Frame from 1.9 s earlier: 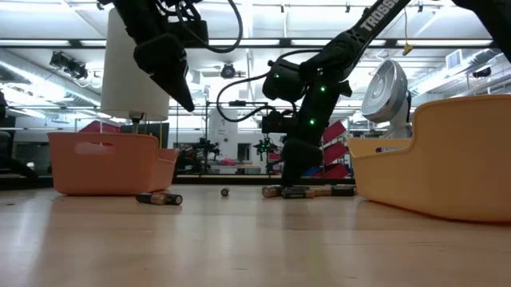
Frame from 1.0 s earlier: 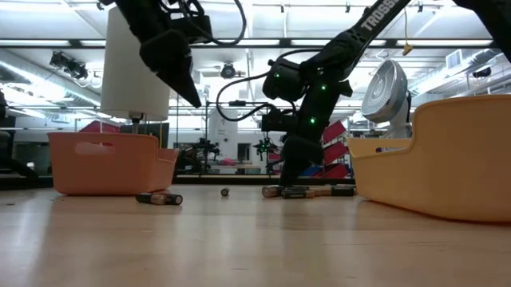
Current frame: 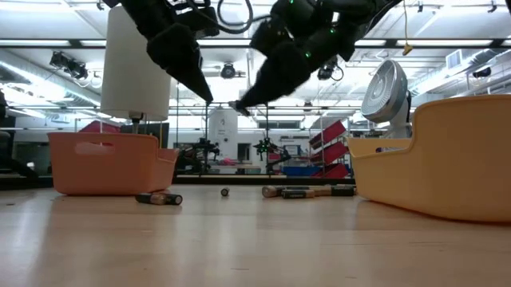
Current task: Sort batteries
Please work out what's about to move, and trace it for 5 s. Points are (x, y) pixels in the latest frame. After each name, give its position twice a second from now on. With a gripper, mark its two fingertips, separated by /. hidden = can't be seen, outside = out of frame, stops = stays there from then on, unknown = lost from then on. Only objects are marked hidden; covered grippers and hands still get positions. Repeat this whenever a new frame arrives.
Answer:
silver and black battery: (240, 109) (236, 103) (232, 98) (228, 92) (229, 92) (229, 92) (229, 92) (229, 95) stops
robot's left gripper: (211, 101)/(210, 101) (218, 95)/(218, 95) (220, 93)/(220, 93) (219, 94)/(219, 94) (222, 92)/(222, 92) (222, 92)/(222, 92) (222, 92)/(223, 91) (225, 88)/(227, 87) (215, 97)/(216, 97) (223, 91)/(224, 90) (222, 92)/(222, 91)
robot's right gripper: (236, 104)/(236, 104) (225, 87)/(225, 88) (225, 87)/(225, 87) (226, 88)/(226, 88) (226, 90)/(226, 90) (226, 90)/(226, 90) (226, 90)/(226, 90) stops

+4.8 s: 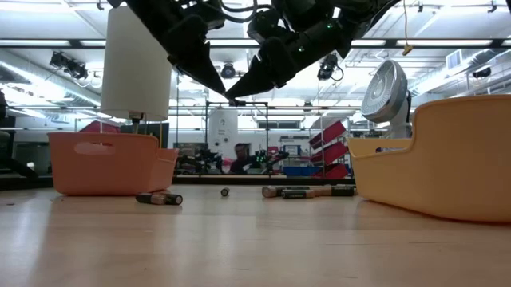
silver and black battery: (230, 97) (230, 97) (230, 97) (208, 98) (153, 101) (105, 128) (90, 142) hidden hidden hidden hidden
robot's left gripper: (222, 92)/(222, 91) (222, 92)/(222, 92) (222, 92)/(222, 92) (213, 99)/(213, 99) (155, 86)/(155, 85) (98, 122)/(98, 122) (84, 136)/(82, 136) (91, 136)/(90, 136) (97, 135)/(95, 136) (126, 134)/(125, 135) (164, 125)/(163, 126)
robot's right gripper: (228, 94)/(228, 94) (228, 94)/(228, 94) (228, 94)/(228, 94) (230, 98)/(231, 98) (238, 109)/(239, 109) (239, 109)/(239, 109) (238, 109)/(239, 109) (238, 109)/(239, 109) (242, 114)/(243, 114) (265, 136)/(264, 135) (262, 154)/(260, 151)

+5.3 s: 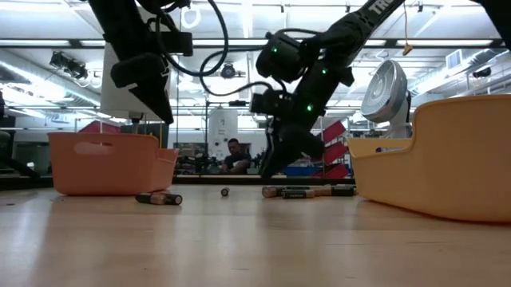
silver and black battery: hidden hidden (253, 190) (236, 189) (233, 189) (236, 189) (239, 190) (242, 190) (244, 190) stops
robot's left gripper: (171, 121)/(170, 122) (173, 120)/(173, 121) (175, 119)/(175, 121) (177, 118)/(177, 120) (191, 111)/(192, 112) (192, 111)/(192, 112) (191, 111)/(192, 112) (191, 112)/(191, 113) (188, 113)/(188, 114) stops
robot's right gripper: (264, 177)/(262, 174) (268, 180)/(266, 176) (267, 190)/(265, 186) (253, 180)/(252, 176) (215, 144)/(219, 145) (239, 168)/(244, 168) (239, 168)/(248, 170) (225, 166)/(232, 164) (231, 179)/(241, 177) (236, 191)/(246, 187) (239, 196)/(239, 196)

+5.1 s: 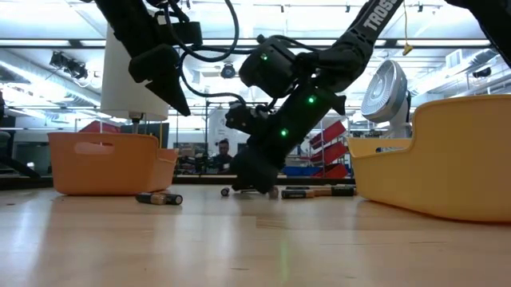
silver and black battery: (248, 190) (247, 190) (247, 190) (249, 190) (250, 191) (243, 190) (235, 191) stops
robot's left gripper: (187, 113)/(187, 115) (187, 113)/(187, 114) (187, 113)/(187, 114) (187, 113)/(188, 114) (190, 112)/(190, 113) (190, 112)/(190, 113) (207, 121)/(206, 122) (198, 130)/(197, 131) (199, 128)/(198, 128) (206, 123)/(205, 123) (206, 123)/(205, 123)
robot's right gripper: (235, 193)/(236, 192) (245, 143)/(245, 143) (249, 185)/(249, 182) (253, 190)/(253, 186) (258, 191)/(258, 190) (251, 186)/(251, 186) (244, 160)/(244, 160) (237, 162)/(237, 162) (243, 152)/(246, 151) (243, 161)/(249, 161) (242, 160)/(248, 160)

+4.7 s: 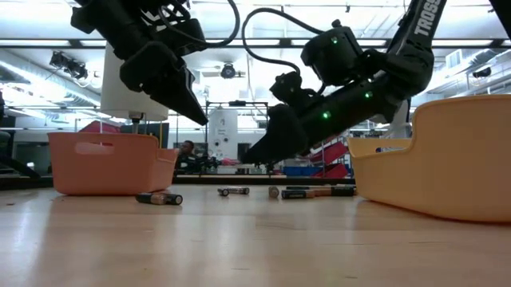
yellow plastic bin: (441, 161) (441, 161) (441, 161) (444, 164) (445, 169) stops
robot's right gripper: (242, 159)/(248, 159) (243, 162)/(249, 161) (238, 154)/(242, 153) (234, 175)/(240, 172) (233, 166)/(240, 162) (229, 172)/(235, 169) (240, 186)/(245, 183) (244, 188)/(246, 186) (246, 189)/(247, 189) (246, 188)/(246, 187) (244, 181)/(245, 180)

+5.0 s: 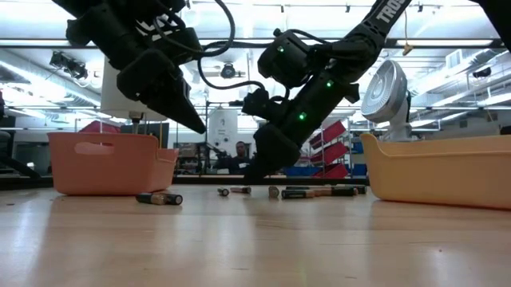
silver and black battery: (240, 190) (235, 190) (231, 190) (240, 190) (242, 190) (243, 190) (243, 181) (232, 135) (228, 125) (222, 111) (220, 108)
robot's left gripper: (204, 131)/(203, 131) (208, 128)/(207, 128) (208, 127)/(207, 128) (206, 129)/(205, 129) (201, 134)/(200, 134) (201, 134)/(200, 134) (204, 130)/(203, 129) (211, 124)/(211, 124) (215, 120)/(215, 120) stops
robot's right gripper: (244, 181)/(245, 180) (239, 178)/(244, 177) (230, 173)/(236, 173) (230, 186)/(238, 185) (238, 194)/(242, 192) (245, 198)/(245, 197) (245, 177)/(245, 177) (233, 128)/(233, 128) (228, 120)/(228, 120) (225, 115)/(225, 115) (221, 108)/(221, 108)

